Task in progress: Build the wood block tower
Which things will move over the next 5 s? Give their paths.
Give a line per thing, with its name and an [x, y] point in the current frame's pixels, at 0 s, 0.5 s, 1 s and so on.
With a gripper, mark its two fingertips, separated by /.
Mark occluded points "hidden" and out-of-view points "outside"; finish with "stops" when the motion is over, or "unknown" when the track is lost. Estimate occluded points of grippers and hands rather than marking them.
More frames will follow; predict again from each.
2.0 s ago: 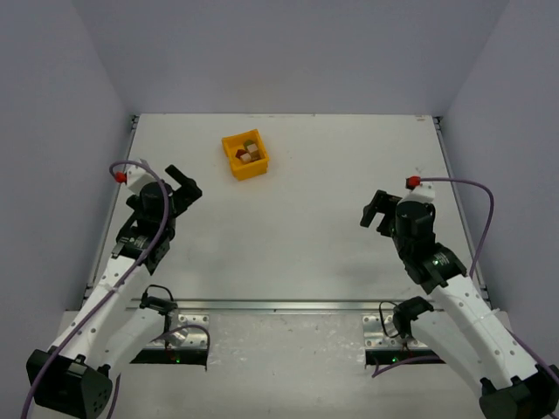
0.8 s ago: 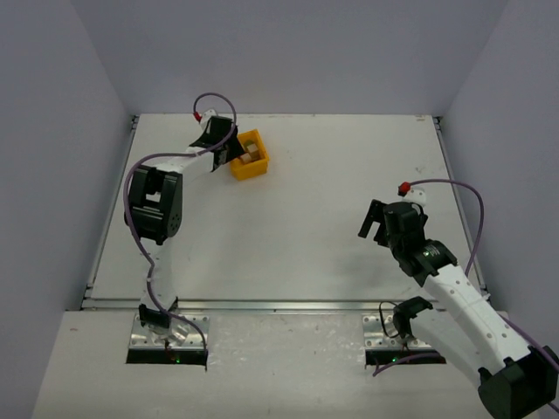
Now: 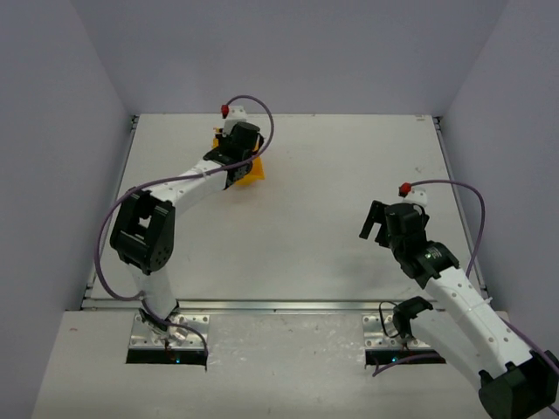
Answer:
yellow plastic bin: [238, 157] [243, 169] [256, 178] [249, 182] [216, 182] [204, 184] [193, 172] [210, 135] [177, 110] [168, 138] [165, 151]
light wooden cube: hidden hidden hidden hidden hidden hidden hidden [241, 193] [238, 200] [233, 208] [227, 218]
robot's left gripper: [227, 150]/[228, 150] [242, 170]/[243, 170] [258, 179]/[258, 179] [253, 180]/[253, 181] [221, 176]/[221, 177] [206, 179]/[206, 180] [195, 166]/[196, 167] [201, 120]/[202, 121] [152, 104]/[154, 104] [146, 135]/[148, 134] [142, 141]/[152, 137]
robot's right gripper: [365, 223]/[395, 233] [366, 225]/[395, 235] [363, 226]/[393, 235] [364, 225]/[394, 234] [363, 226]/[394, 235] [363, 228]/[393, 236] [362, 229]/[392, 237] [361, 230]/[391, 237] [358, 229]/[389, 236] [354, 233]/[383, 238] [352, 232]/[381, 237]

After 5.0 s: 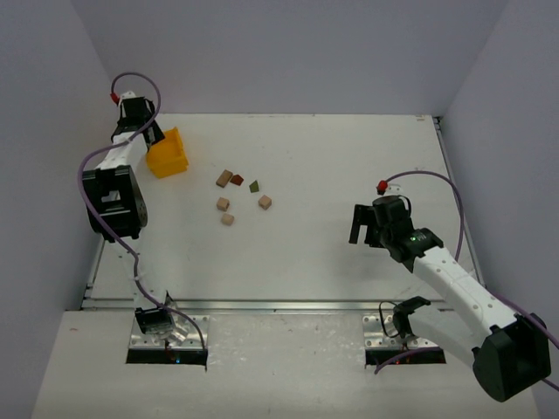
light wooden cube: [227, 219] [220, 232] [214, 246] hidden hidden hidden hidden hidden hidden [231, 197] [231, 197]
robot's left gripper: [141, 142]/[153, 136] [164, 122]/[194, 113] [160, 200]/[186, 182] [132, 207]/[152, 183] [128, 210]/[148, 185] [142, 206]/[162, 184] [162, 203]/[180, 184] [178, 201]/[196, 184] [186, 204]/[205, 187] [193, 206]/[213, 191] [194, 205]/[215, 190]
robot's right gripper: [351, 232]/[381, 237] [314, 224]/[340, 218] [234, 253]/[247, 233] [202, 272]/[211, 250] [197, 268]/[200, 261] [224, 235]/[228, 230] [236, 190]/[242, 185] [232, 199]/[243, 190] [234, 198]/[248, 186] [256, 202]/[274, 189] [263, 204]/[276, 196]

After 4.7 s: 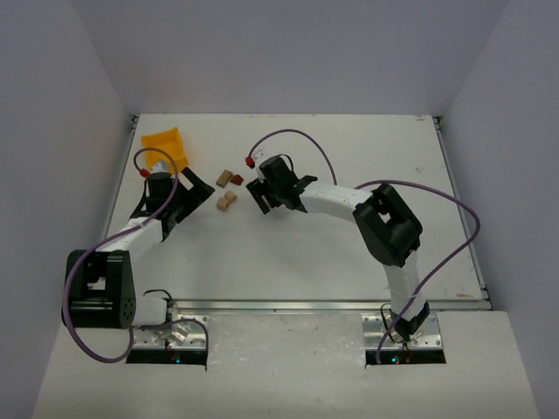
light wooden cube: [265, 202] hidden hidden hidden hidden hidden hidden [299, 213] stops
robot's left gripper: [194, 206]/[214, 190] [194, 204]/[215, 190] [199, 203]/[221, 190] [201, 203]/[224, 191] [202, 204]/[226, 193] [203, 205]/[226, 193] [204, 202]/[229, 193] [213, 188]/[238, 190] [217, 201]/[234, 203] [221, 204]/[230, 205] [223, 203]/[229, 204]
robot's right gripper: [261, 203]/[279, 191] [263, 203]/[273, 198] [289, 213]/[296, 210] [312, 217]/[319, 216] [298, 215]/[305, 214] [293, 214]/[302, 214] [286, 211]/[311, 211] [311, 221]/[341, 219] [334, 223]/[365, 224] stops

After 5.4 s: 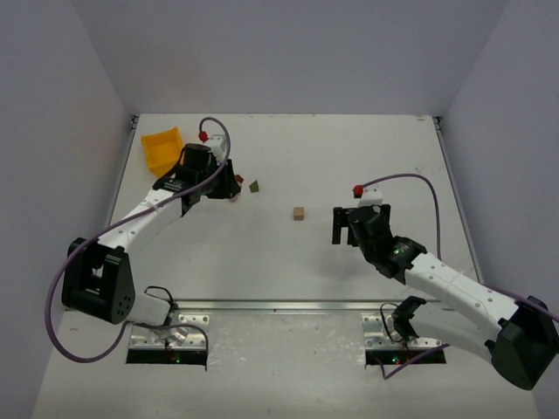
light wooden cube: hidden [270, 210] [282, 213] [286, 214] [289, 214] stops
robot's left gripper: [232, 189]/[238, 189] [271, 216]/[277, 216] [278, 212]/[284, 212] [284, 213]/[290, 213] [287, 213]/[293, 213] [288, 214]/[294, 214] [284, 213]/[296, 214] [284, 205]/[285, 205] [281, 231]/[281, 231] [287, 227]/[287, 227] [290, 222]/[290, 222]
robot's right gripper: [336, 226]/[366, 226] [336, 226]/[367, 226] [337, 227]/[367, 227] [337, 227]/[367, 227] [336, 229]/[367, 229] [336, 229]/[367, 229] [336, 229]/[367, 229] [336, 227]/[362, 226] [325, 210]/[326, 210] [315, 216]/[316, 216] [315, 216]/[316, 216]

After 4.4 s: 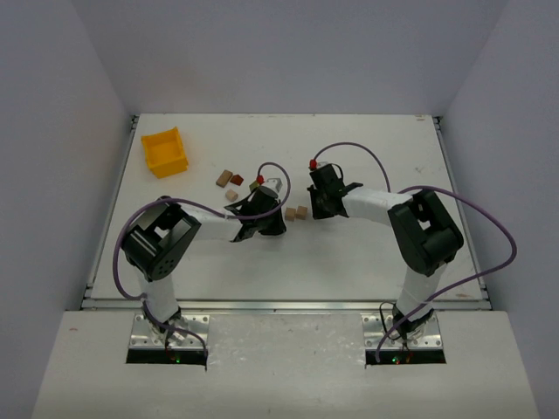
robot's left gripper: [286, 228]/[286, 228] [291, 222]/[291, 222] [292, 220]/[292, 220] [293, 219]/[293, 219] [294, 220]/[294, 220] [295, 219]/[295, 219] [292, 221]/[292, 221] [291, 219]/[291, 219] [293, 217]/[293, 217] [285, 219]/[285, 219] [255, 195]/[255, 195]

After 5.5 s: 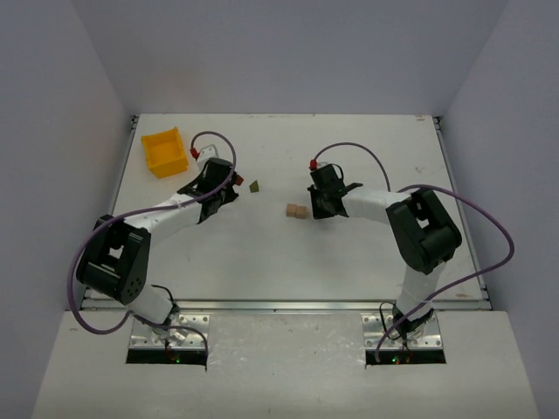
brown rectangular wooden block: hidden [224, 178] [224, 178] [224, 178] [224, 177] [280, 160] [289, 189] [296, 208] stops
robot's left gripper: [228, 191]/[229, 191] [204, 168]/[231, 169] [212, 175]/[230, 185] [217, 175]/[226, 180] [222, 175]/[227, 178] [269, 142]/[271, 149] [288, 188]/[288, 195] [299, 202]/[297, 208] stops
robot's right gripper: [315, 214]/[316, 214] [320, 217]/[348, 216] [325, 218]/[354, 217] [325, 218]/[354, 218] [325, 219]/[354, 218] [336, 218]/[366, 219] [358, 224]/[390, 228] [359, 232]/[391, 235] stops

